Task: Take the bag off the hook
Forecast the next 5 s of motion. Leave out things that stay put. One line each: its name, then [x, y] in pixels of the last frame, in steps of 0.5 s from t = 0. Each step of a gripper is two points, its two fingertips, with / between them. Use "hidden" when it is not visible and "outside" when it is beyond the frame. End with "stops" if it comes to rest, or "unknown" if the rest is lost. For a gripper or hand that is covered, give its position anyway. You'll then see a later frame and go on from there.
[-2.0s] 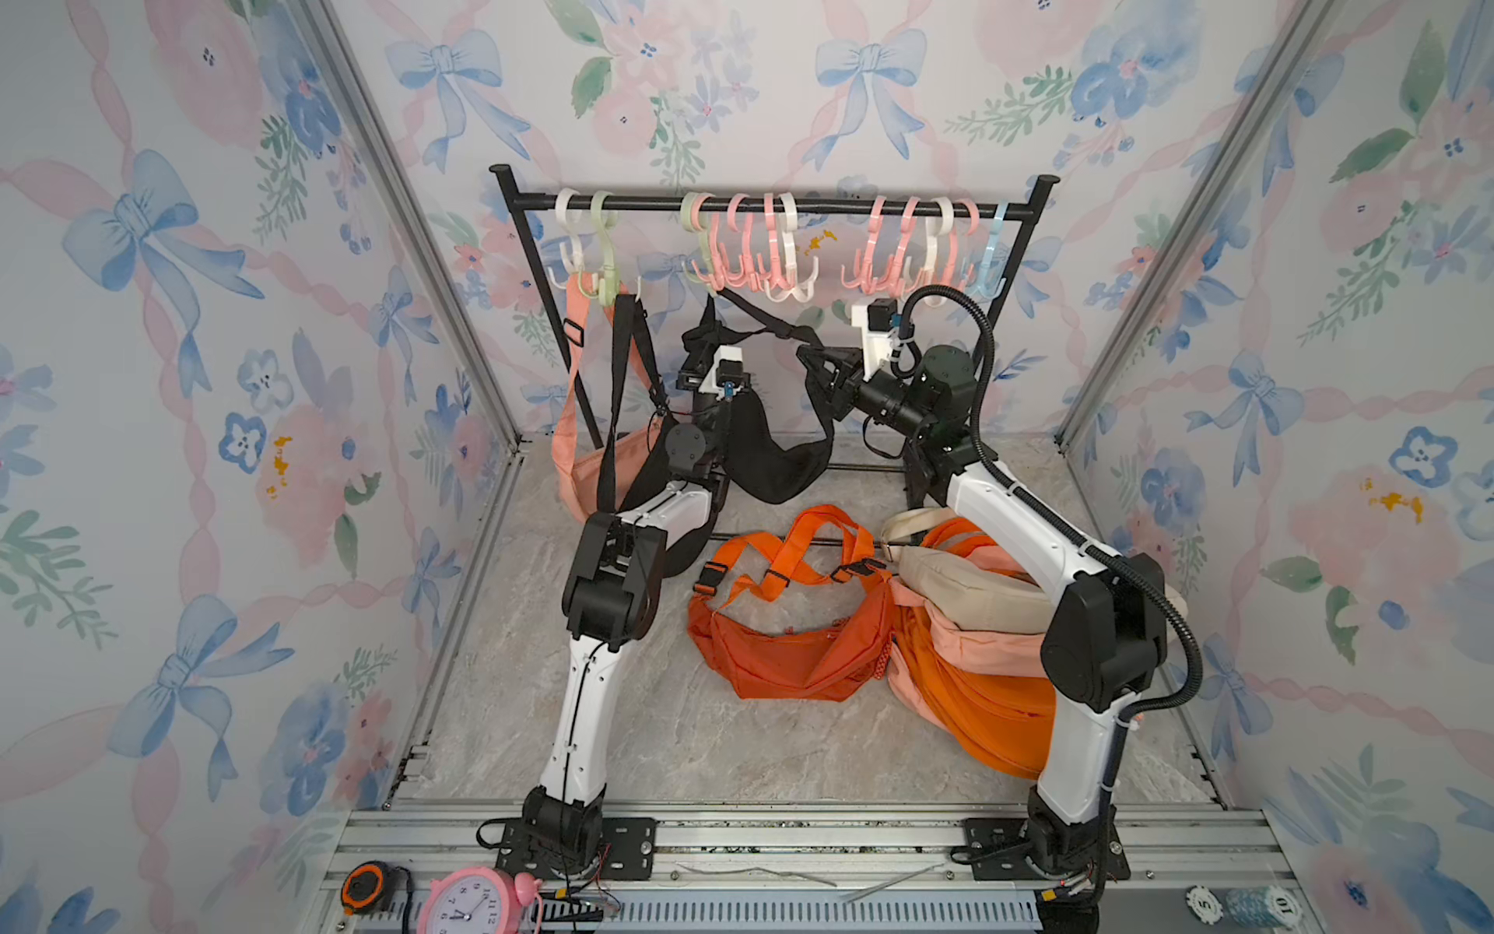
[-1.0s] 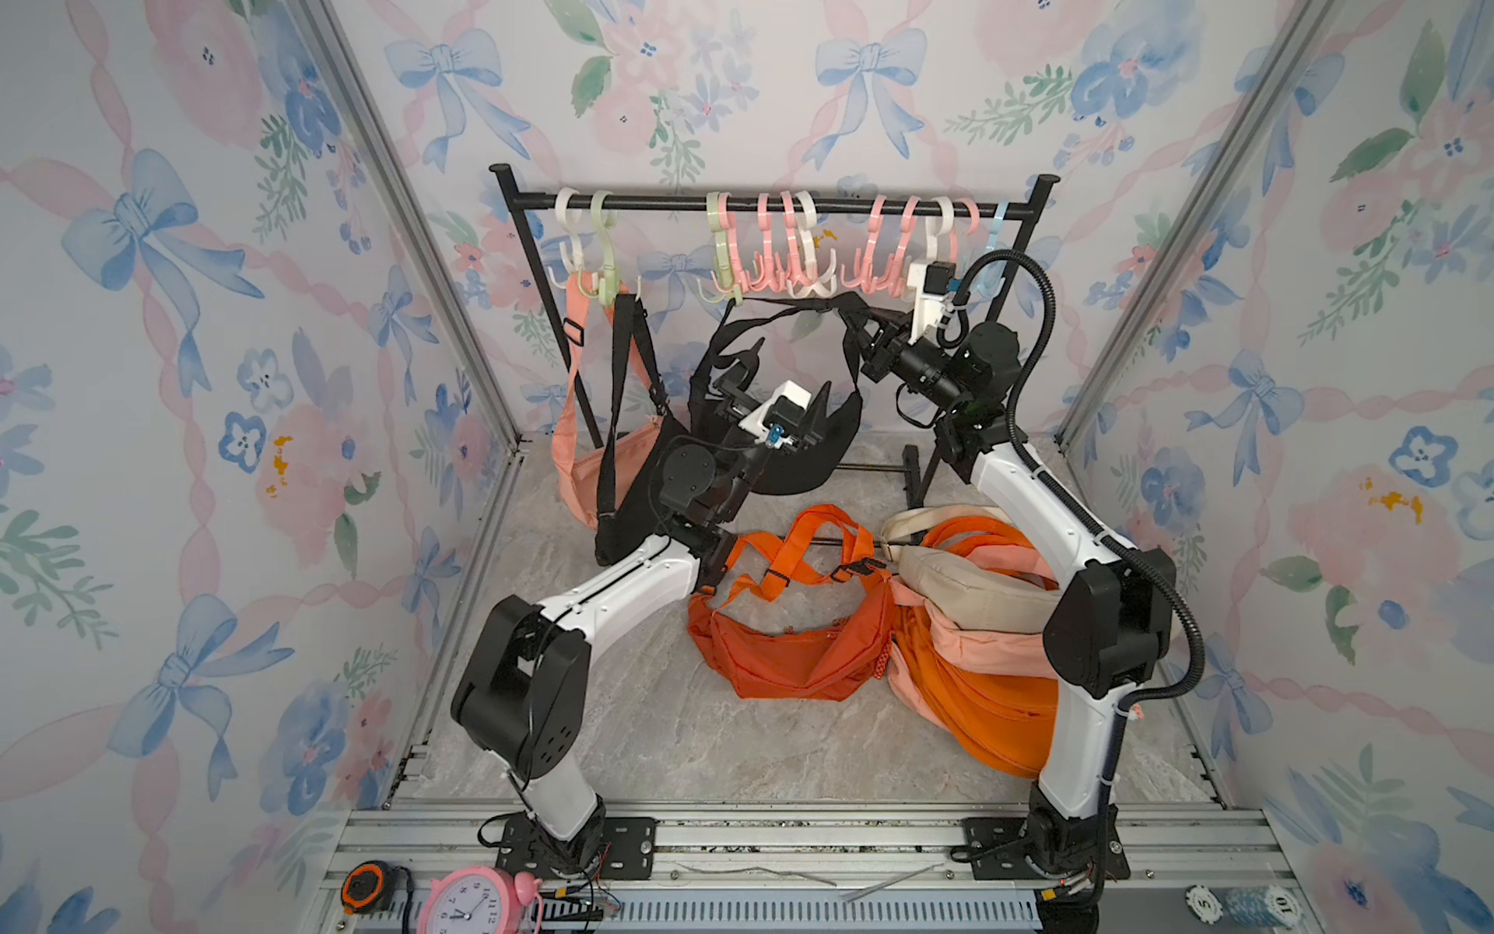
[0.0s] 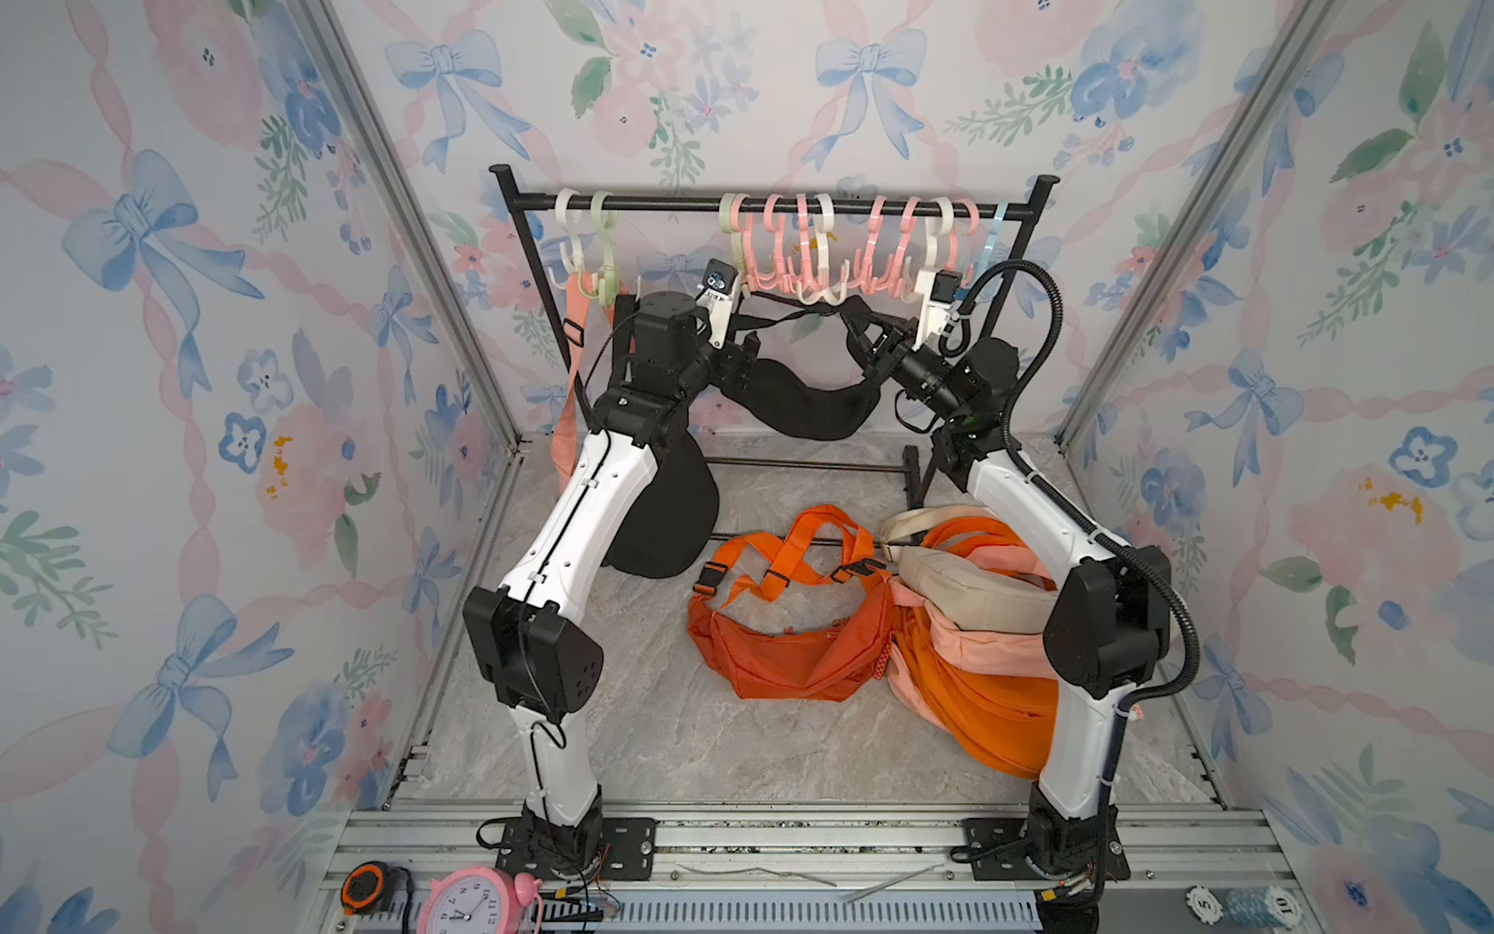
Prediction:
black crescent bag: [798, 392] [785, 449] [793, 448] [792, 452] [788, 429] [776, 451] [769, 478] [783, 545] [793, 598] [799, 637] [804, 644]
left gripper: [745, 329]/[759, 339] [774, 321]/[790, 325] [763, 309]/[779, 314] [750, 301]/[764, 305] [728, 284]/[739, 287] [709, 284]/[718, 286] [709, 317]/[718, 319] [712, 385]/[721, 389] [718, 440]/[728, 444] [744, 476]/[753, 481] [776, 502]/[785, 507]
right gripper: [847, 301]/[843, 311] [847, 301]/[843, 311] [846, 306]/[841, 316] [847, 308]/[842, 317] [836, 308]/[832, 318] [826, 312]/[821, 321] [817, 358]/[812, 367] [839, 441]/[834, 452] [856, 483]/[851, 493] [859, 489]/[854, 499] [875, 486]/[872, 495]

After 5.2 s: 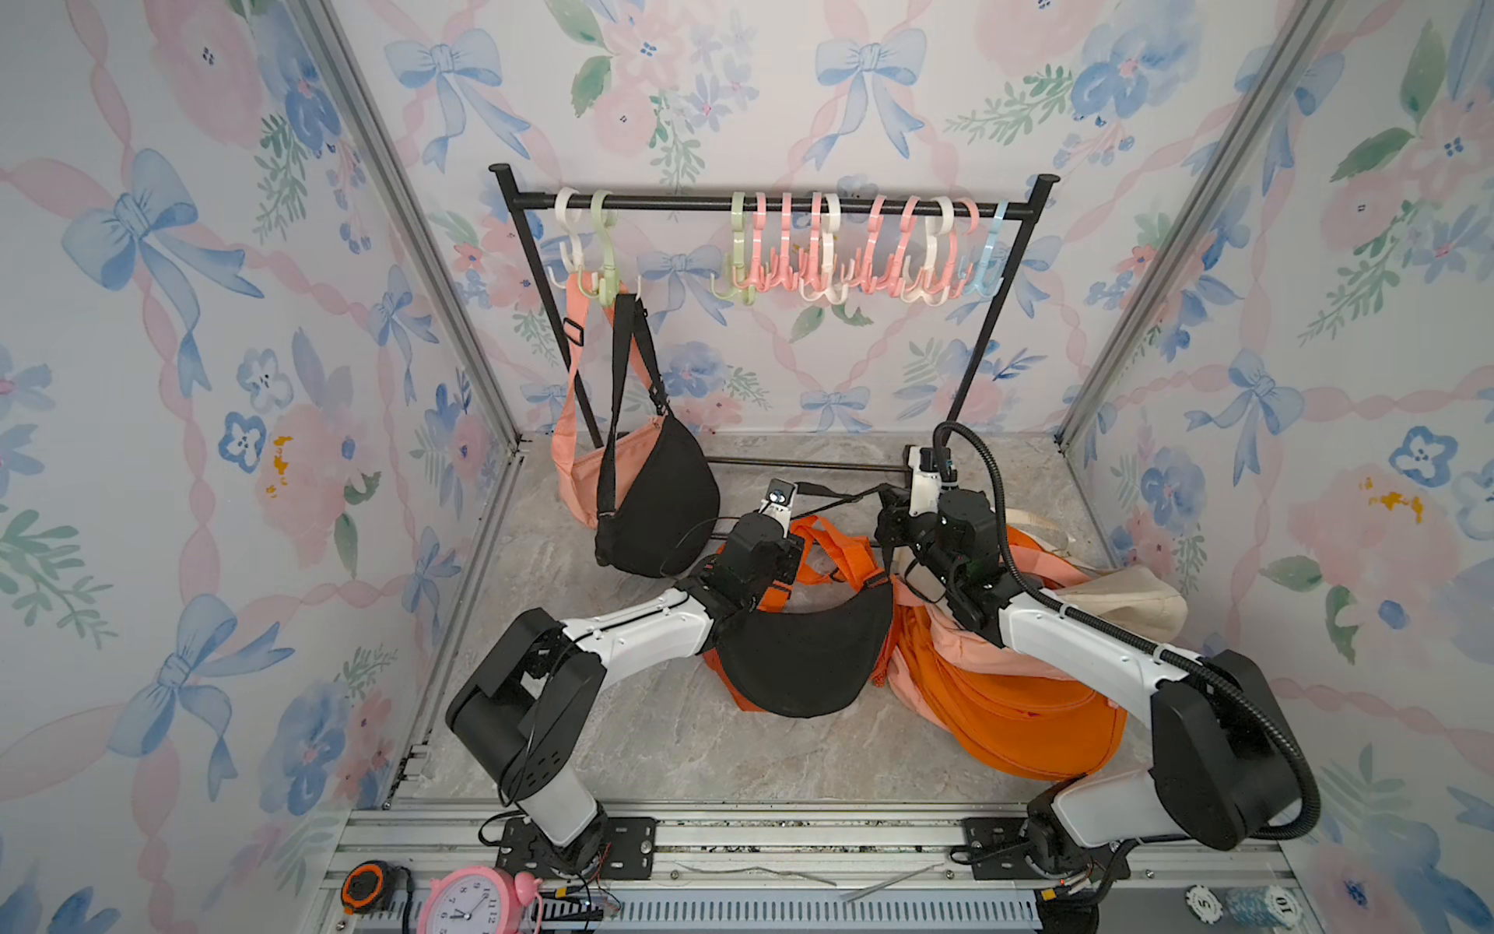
left gripper: [789, 516]/[798, 521] [805, 542]/[812, 549] [819, 549]/[831, 567] [817, 537]/[826, 549] [808, 546]/[819, 567] [762, 541]/[771, 564] [723, 534]/[734, 553] [699, 521]/[730, 524] [633, 509]/[677, 513] [586, 491]/[634, 495] [575, 466]/[622, 474]
right gripper: [882, 486]/[880, 495] [889, 493]/[887, 502] [875, 488]/[873, 497] [875, 488]/[875, 497] [882, 486]/[882, 497] [886, 478]/[888, 500] [884, 472]/[886, 504] [854, 478]/[858, 514] [817, 469]/[830, 504] [777, 431]/[800, 468] [738, 416]/[764, 454]

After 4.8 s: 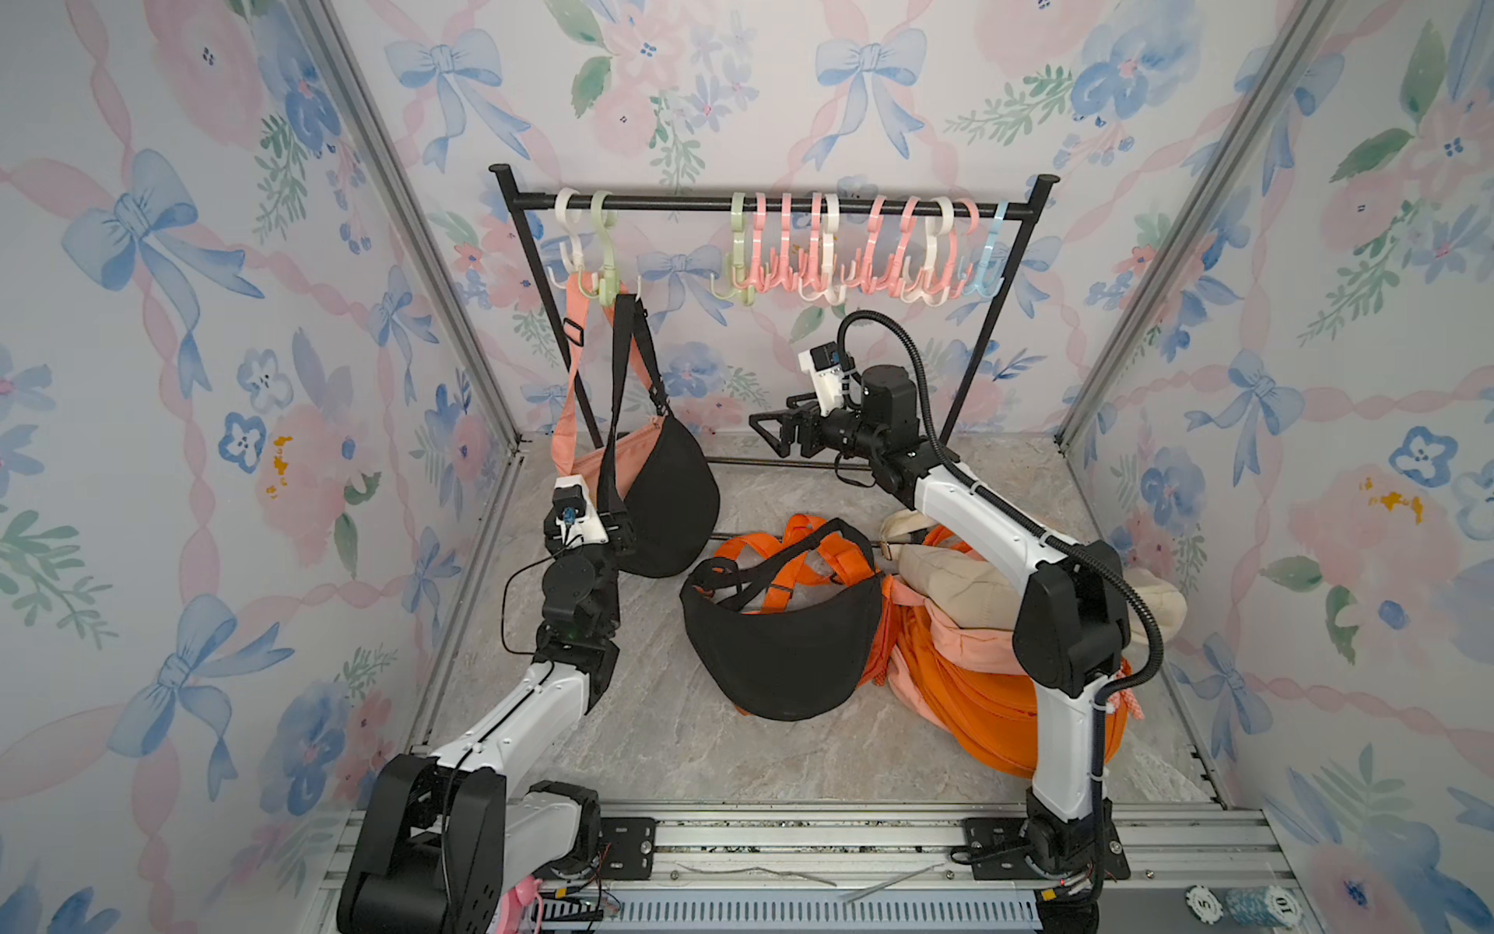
black shoulder bag: [651, 476] [652, 476] [654, 476] [660, 477] [668, 479] [679, 483] [691, 488] [693, 488] [691, 481] [694, 464] [691, 447]
pale green hook: [607, 257] [607, 257] [607, 257] [608, 257] [612, 257] [631, 257] [651, 257] stops
left gripper: [572, 474]/[621, 483] [580, 454]/[624, 460] [588, 434]/[628, 437] [605, 430]/[627, 432] [642, 434]/[658, 432] [668, 441]/[682, 440] [693, 448]/[705, 448] [691, 455]/[703, 455] [679, 453]/[691, 453] [661, 413]/[672, 414] [641, 355]/[653, 357]
right gripper: [749, 416]/[777, 453] [720, 417]/[745, 455] [691, 418]/[712, 458] [677, 414]/[694, 446] [665, 406]/[672, 423] [670, 403]/[676, 418] [675, 399]/[679, 413] [689, 374]/[691, 388] [682, 341]/[682, 353] [700, 323]/[696, 332] [714, 293]/[709, 303]

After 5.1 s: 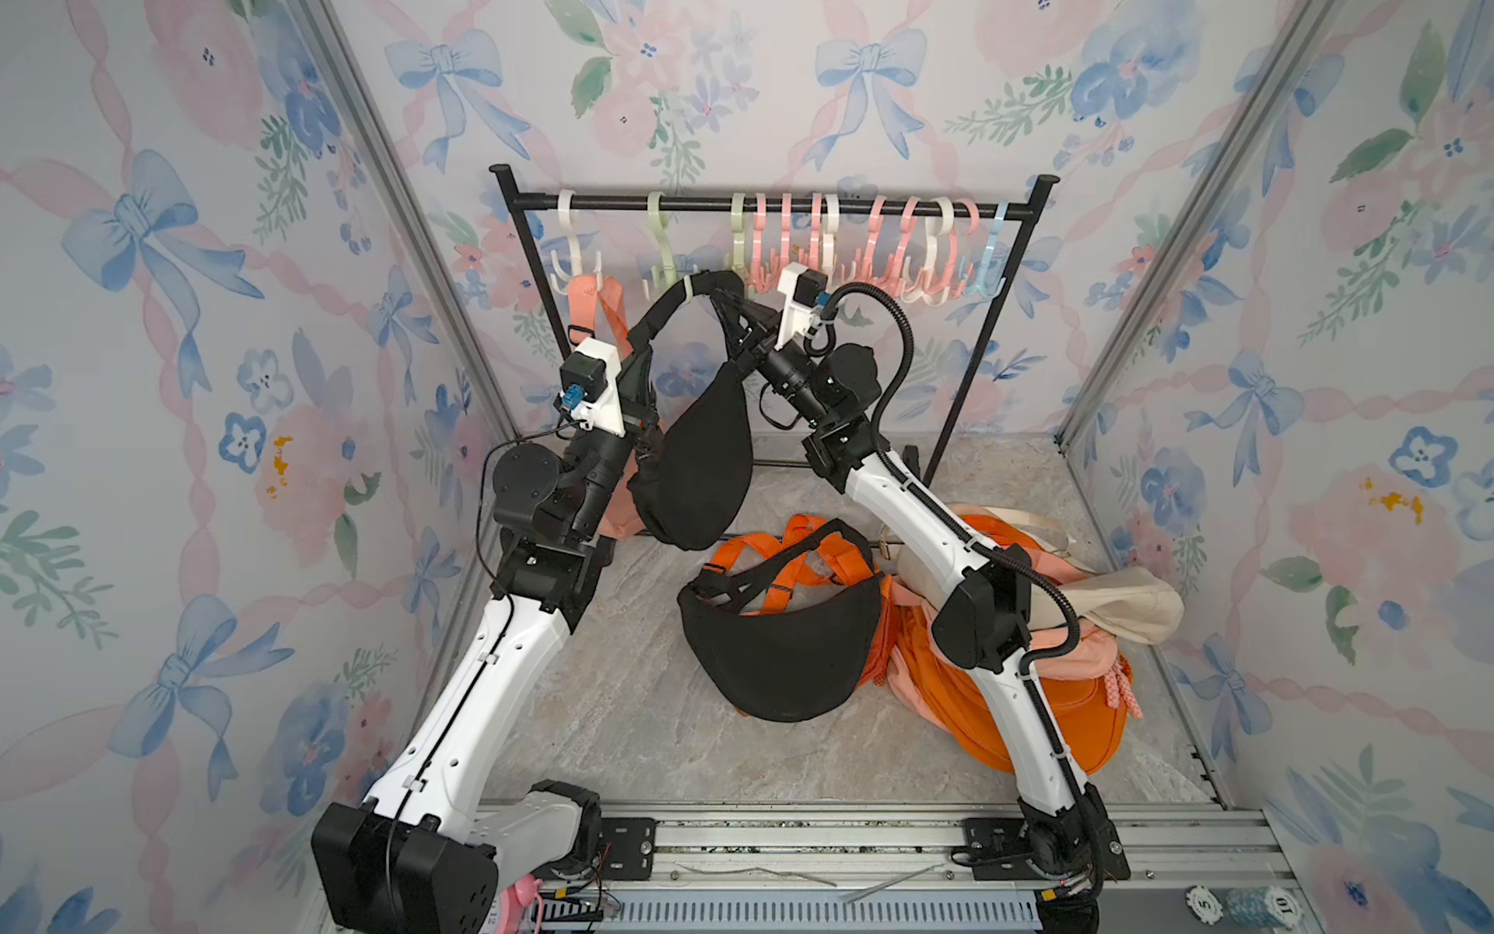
black shoulder bag: [691, 444] [672, 430] [647, 416] [649, 419] [662, 408] [665, 386] [670, 392] [675, 399] [680, 403] [694, 412] [687, 415]
left gripper: [637, 343]/[649, 346] [600, 255]/[612, 257] [556, 189]/[567, 191] [590, 171]/[602, 174] [611, 165]/[623, 168] [613, 155]/[625, 158] [628, 159]/[640, 161] [643, 162]/[655, 164] [661, 174]/[672, 176] [676, 187]/[685, 190] [673, 194]/[682, 197]
right gripper: [717, 287]/[712, 297] [733, 276]/[728, 285] [721, 294]/[717, 304] [707, 320]/[703, 330] [724, 336]/[719, 346] [747, 331]/[740, 345] [742, 330]/[728, 350] [737, 330]/[717, 355] [721, 336]/[700, 363] [705, 338]/[690, 364] [707, 319]/[702, 331]

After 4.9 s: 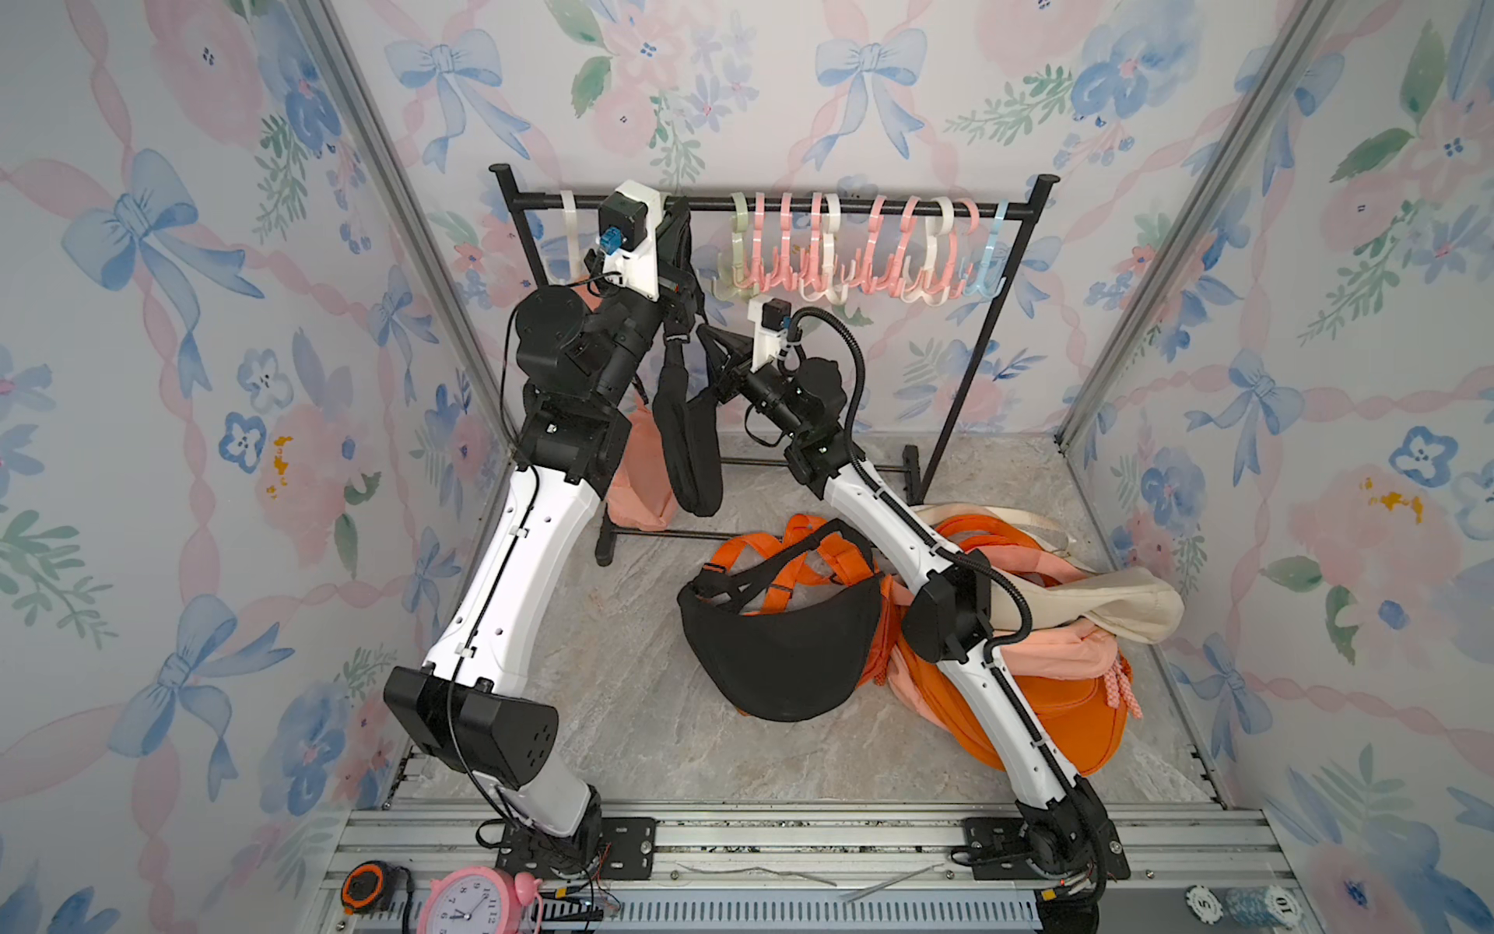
black shoulder bag: [689, 416] [682, 413] [681, 410] [688, 409] [690, 401] [693, 394] [663, 362] [677, 374] [710, 430] [756, 500] [797, 581]
left gripper: [679, 198]/[689, 201] [647, 177]/[656, 180] [660, 181]/[669, 183] [661, 181]/[670, 183] [649, 175]/[658, 177] [637, 169]/[647, 172] [574, 126]/[584, 128] [570, 128]/[581, 131] [644, 215]/[654, 219] [685, 326]/[694, 330] [731, 438]/[740, 444]
right gripper: [703, 325]/[698, 336] [724, 299]/[719, 308] [728, 302]/[701, 323] [732, 300]/[699, 324] [733, 291]/[712, 307] [735, 282]/[726, 291] [759, 255]/[752, 262] [759, 269]/[752, 278] [819, 297]/[812, 304] [901, 351]/[894, 360] [955, 418]/[946, 427]

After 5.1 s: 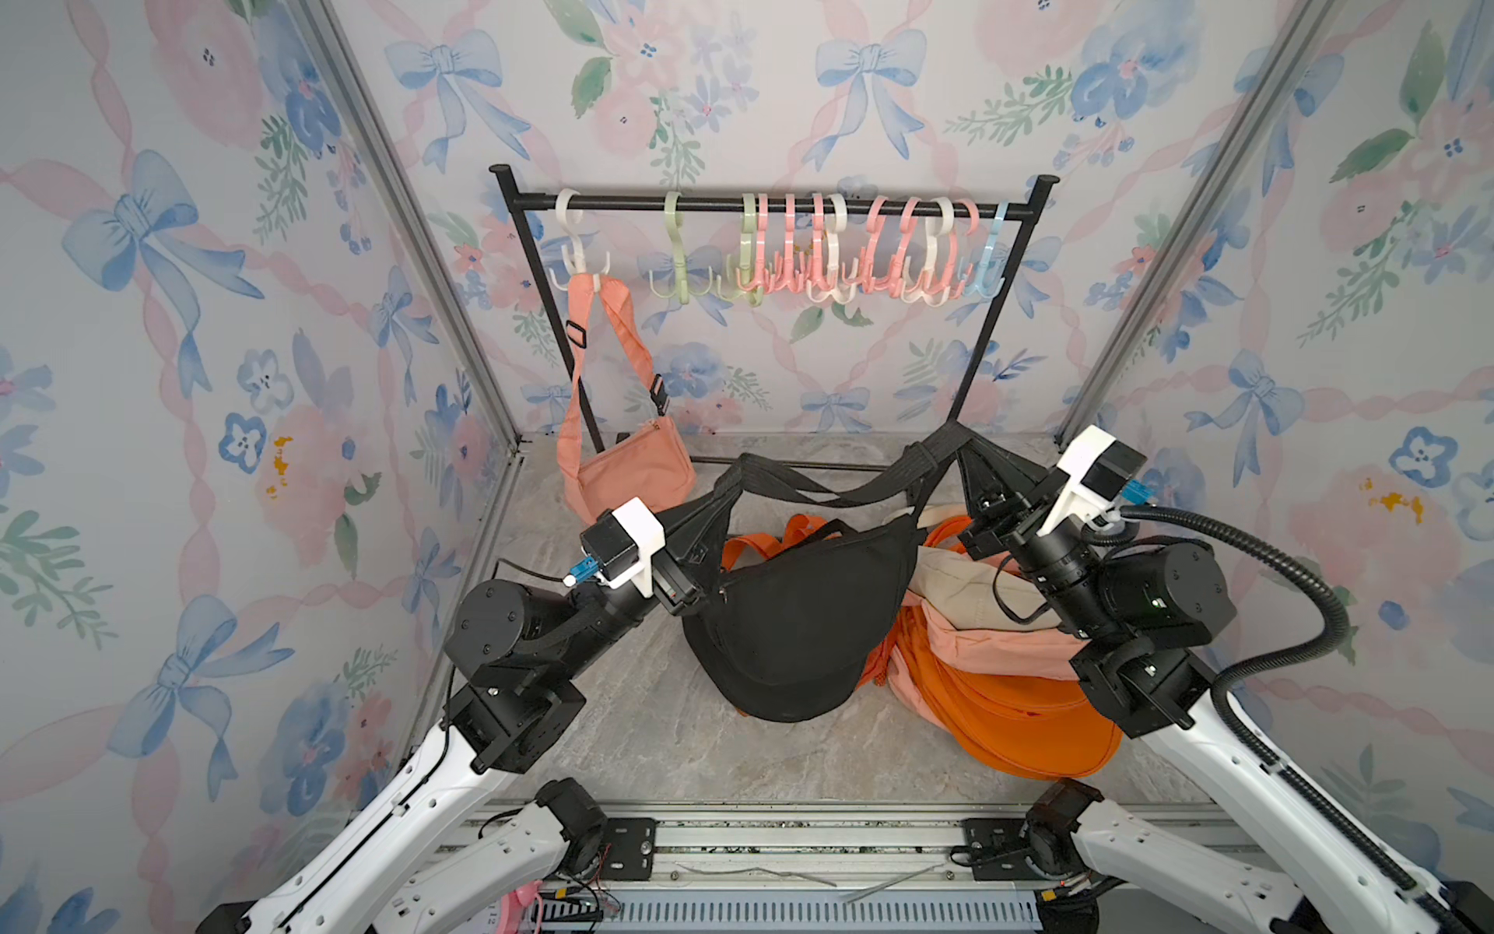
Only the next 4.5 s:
black shoulder bag: [805, 598] [817, 647] [811, 653] [805, 658] stops
left gripper: [740, 460]/[749, 467] [733, 549]/[742, 556] [714, 557]/[726, 560] [694, 561]/[711, 561] [675, 552]/[707, 553] [669, 549]/[711, 549] [679, 568]/[718, 569] [613, 551]/[658, 549] [559, 511]/[607, 503] [555, 468]/[597, 463]
right gripper: [964, 432]/[955, 441] [924, 486]/[917, 495] [901, 474]/[895, 483] [880, 467]/[876, 481] [868, 474]/[869, 508] [856, 474]/[861, 511] [847, 477]/[861, 513] [825, 469]/[848, 507] [775, 436]/[806, 474] [716, 408]/[749, 446]

